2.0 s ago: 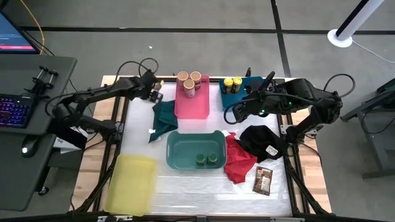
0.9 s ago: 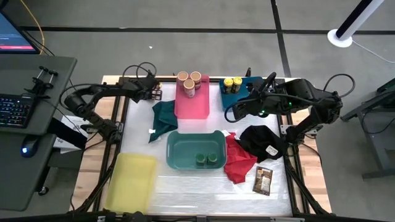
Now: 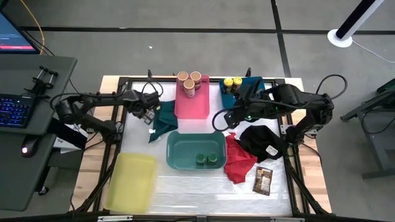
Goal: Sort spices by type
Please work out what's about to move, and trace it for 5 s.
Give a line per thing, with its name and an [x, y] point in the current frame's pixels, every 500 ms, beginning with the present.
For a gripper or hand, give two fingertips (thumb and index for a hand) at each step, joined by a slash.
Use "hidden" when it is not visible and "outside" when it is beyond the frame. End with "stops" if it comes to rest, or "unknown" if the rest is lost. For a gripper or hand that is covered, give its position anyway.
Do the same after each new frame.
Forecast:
brown spice packet: [146, 115] [146, 108] [143, 108] [143, 123] [141, 128] [141, 128] [141, 127] [142, 126] [142, 125] [139, 137] [133, 159]
robot's left gripper: [138, 113]/[138, 113] [146, 102]/[146, 102] [144, 105]/[144, 105] [144, 120]/[144, 120] [147, 124]/[147, 124] [146, 117]/[150, 119] [142, 121]/[152, 126] [138, 125]/[147, 131] [141, 126]/[142, 127] [148, 125]/[148, 125] [119, 162]/[119, 162]

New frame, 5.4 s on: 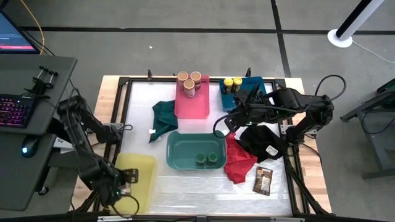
robot's left gripper: [123, 179]/[123, 179] [129, 176]/[129, 176] [125, 176]/[123, 175] [126, 178]/[124, 178] [133, 176]/[127, 176] [136, 166]/[134, 167] [175, 121]/[175, 121] [173, 103]/[173, 103] [174, 108]/[174, 108] [172, 114]/[172, 114] [172, 114]/[172, 114]
robot's right gripper: [228, 111]/[236, 104] [228, 110]/[236, 104] [228, 109]/[236, 103] [228, 107]/[236, 101] [223, 112]/[232, 106] [228, 113]/[235, 107] [239, 132]/[244, 126] [257, 178]/[262, 176] [259, 182]/[270, 181] [260, 180]/[272, 179] [264, 180]/[269, 180]

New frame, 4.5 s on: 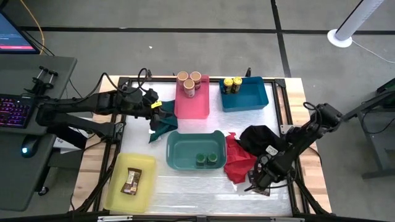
brown spice packet: [263, 181] [263, 182] [251, 171] [233, 162] [213, 157] [204, 157] [198, 157] [186, 157] [157, 169] [134, 178] [137, 177]
robot's left gripper: [172, 114]/[172, 114] [172, 114]/[172, 114] [174, 117]/[174, 117] [200, 125]/[198, 136] [200, 137]/[193, 151] [205, 144]/[198, 156] [205, 150]/[201, 156] [188, 145]/[187, 145] [150, 150]/[151, 150] [131, 169]/[131, 169] [122, 180]/[124, 184]
robot's right gripper: [260, 180]/[272, 179] [264, 180]/[269, 180] [261, 178]/[262, 177] [223, 147]/[224, 146] [207, 155]/[207, 155] [204, 157]/[204, 156] [198, 157]/[198, 154] [205, 148]/[205, 139] [218, 130]/[222, 121] [218, 124]/[223, 115] [218, 123]/[223, 114]

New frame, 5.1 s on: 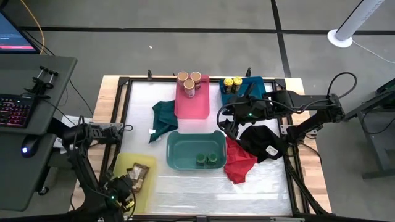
robot's left gripper: [122, 182]/[125, 186] [132, 164]/[137, 173] [140, 95]/[140, 95] [162, 109]/[162, 109] [159, 107]/[159, 107] [159, 112]/[159, 112] [160, 122]/[160, 122] [159, 130]/[159, 130] stops
robot's right gripper: [218, 123]/[223, 114] [218, 123]/[223, 113] [230, 127]/[233, 120] [222, 140]/[222, 140] [223, 139]/[223, 139] [224, 135]/[224, 135] [223, 141]/[223, 141] [222, 144]/[222, 144] [239, 124]/[239, 124] [244, 125]/[244, 125] [244, 133]/[244, 133]

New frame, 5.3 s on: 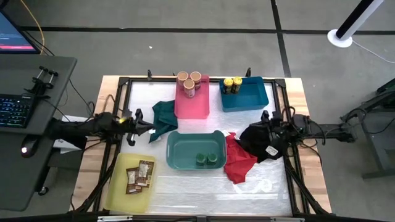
dark gray rolling computer desk: [27, 123] [27, 123] [27, 123] [27, 123] [27, 123] [27, 123] [27, 123] [25, 122] [21, 120] stops
black computer mouse: [30, 146] [30, 146] [30, 146] [30, 146] [30, 146] [30, 146] [30, 146] [28, 145] [22, 143] stops
human hand: outside outside outside outside outside [31, 186]/[38, 191] [35, 186]/[40, 191] [40, 184]/[41, 190] [39, 182]/[38, 188] [36, 182]/[36, 187] [19, 171]/[28, 168]

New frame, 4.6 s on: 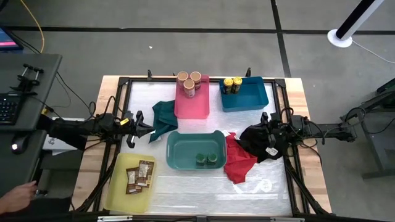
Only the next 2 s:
human hand: [36, 182]/[36, 187] [15, 168]/[26, 163] [8, 150]/[19, 141] [7, 143]/[17, 132] [6, 143]/[15, 132]

